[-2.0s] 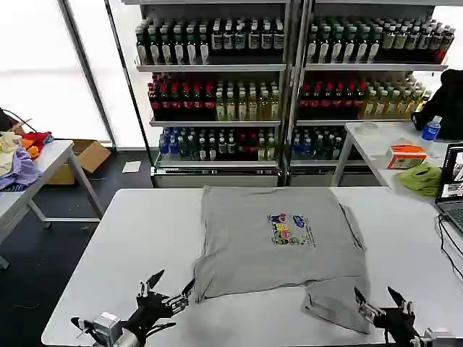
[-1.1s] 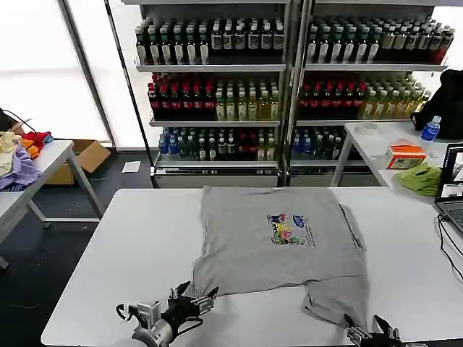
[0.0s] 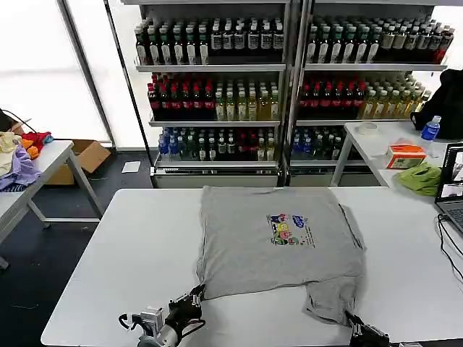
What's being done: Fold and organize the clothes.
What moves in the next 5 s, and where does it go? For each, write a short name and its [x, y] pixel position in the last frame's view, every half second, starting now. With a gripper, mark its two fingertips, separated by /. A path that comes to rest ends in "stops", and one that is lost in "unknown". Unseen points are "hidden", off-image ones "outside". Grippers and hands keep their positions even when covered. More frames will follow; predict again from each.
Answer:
gray printed polo shirt: [280, 247] [273, 248] [268, 244] [262, 239] [257, 235] [258, 231] [258, 232] [258, 232] [258, 232] [259, 233] [254, 237]
robot's left gripper: [204, 286]/[204, 286] [190, 285]/[190, 285] [175, 303]/[175, 303] [180, 272]/[181, 272] [190, 241]/[190, 241] [177, 228]/[198, 230] [164, 239]/[187, 242] [174, 262]/[196, 266] [186, 261]/[186, 261] stops
robot's right gripper: [342, 304]/[342, 304] [337, 313]/[337, 313] [330, 310]/[330, 310] [336, 258]/[336, 258] [329, 231]/[329, 231] [299, 226]/[322, 225] [317, 238]/[342, 238] [336, 256]/[336, 256] [332, 263]/[332, 263] [332, 266]/[332, 266] [321, 267]/[321, 267]

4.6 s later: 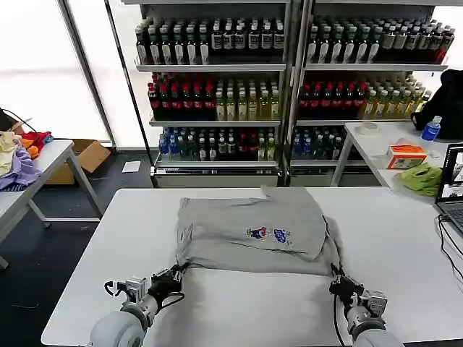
gray printed polo shirt: [259, 233] [253, 238] [242, 249] [230, 263] [228, 265] stops
robot's left gripper: [187, 264]/[187, 264] [183, 265]/[183, 265] [162, 286]/[162, 286] [124, 302]/[152, 305] [96, 293]/[125, 296] [113, 254]/[137, 258] [135, 234]/[155, 237] [143, 224]/[162, 226] [157, 231]/[158, 231] [157, 233]/[157, 233] [152, 232]/[152, 232]
robot's right gripper: [330, 267]/[330, 267] [319, 267]/[319, 267] [315, 283]/[315, 283] [297, 294]/[322, 290] [297, 258]/[322, 254] [273, 213]/[294, 207] [268, 200]/[287, 196] [258, 204]/[276, 202] [261, 203]/[261, 203] [260, 202]/[260, 202] [260, 195]/[260, 195]

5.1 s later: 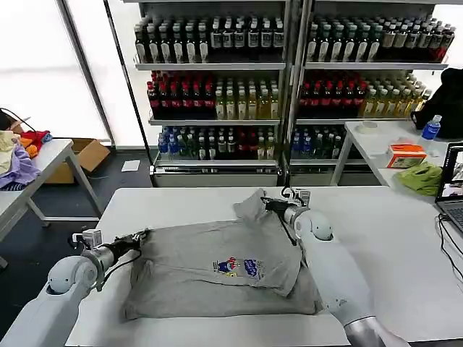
gray printed polo shirt: [226, 265] [227, 269] [227, 273] [230, 283] [230, 283] [230, 283] [230, 283] [212, 283] [194, 283] [163, 280] [156, 277]
robot's left gripper: [150, 231]/[150, 231] [146, 224]/[146, 224] [142, 239]/[142, 239] [134, 269]/[157, 281] [126, 267]/[151, 276] [130, 276]/[157, 277] [148, 286]/[148, 286] [155, 289]/[155, 289] [142, 279]/[143, 279] [69, 260]/[69, 260] [82, 228]/[82, 228]
robot's right gripper: [261, 194]/[261, 194] [268, 193]/[268, 193] [286, 223]/[286, 223] [283, 257]/[305, 256] [308, 247]/[333, 243] [323, 250]/[349, 247] [329, 249]/[354, 249] [327, 247]/[352, 249] [326, 242]/[350, 243] [324, 240]/[348, 242] [322, 240]/[346, 242]

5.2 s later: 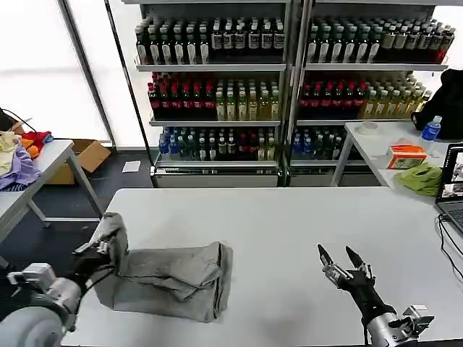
gray printed polo shirt: [165, 276] [182, 280] [181, 281] [181, 282] [181, 282] [181, 282] [184, 282] [167, 279] [118, 267] [111, 257] [181, 266]
robot's left gripper: [117, 229]/[117, 229] [186, 246]/[186, 246] [203, 253]/[224, 253] [160, 230]/[182, 228] [131, 260]/[156, 260] [147, 272]/[148, 272] [156, 275]/[156, 275] [144, 271]/[144, 271] [88, 247]/[89, 247] [92, 227]/[92, 226] [185, 243]/[202, 235]

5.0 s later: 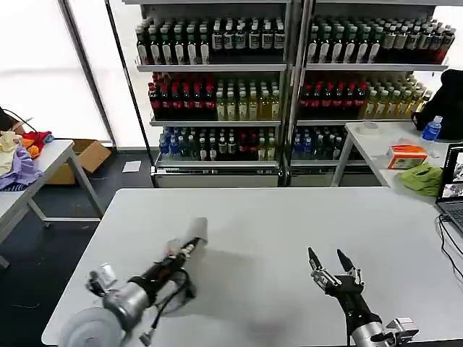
gray printed polo shirt: [181, 266] [207, 275] [231, 282] [243, 280] [255, 278] [263, 277] stops
robot's left gripper: [185, 243]/[202, 235] [246, 253]/[264, 250] [194, 232]/[216, 233] [137, 220]/[162, 220] [114, 221]/[141, 219] [107, 221]/[135, 218] [103, 223]/[132, 220] [108, 224]/[137, 222] [110, 225]/[140, 223] [108, 232]/[137, 229] [108, 237]/[137, 235]
robot's right gripper: [309, 245]/[334, 246] [288, 260]/[312, 260] [268, 275]/[268, 275] [257, 277]/[257, 277] [272, 268]/[293, 268] [302, 255]/[325, 254] [258, 248]/[282, 242] [244, 263]/[268, 256] [288, 228]/[313, 224] [354, 228]/[381, 228] [375, 240]/[403, 242]

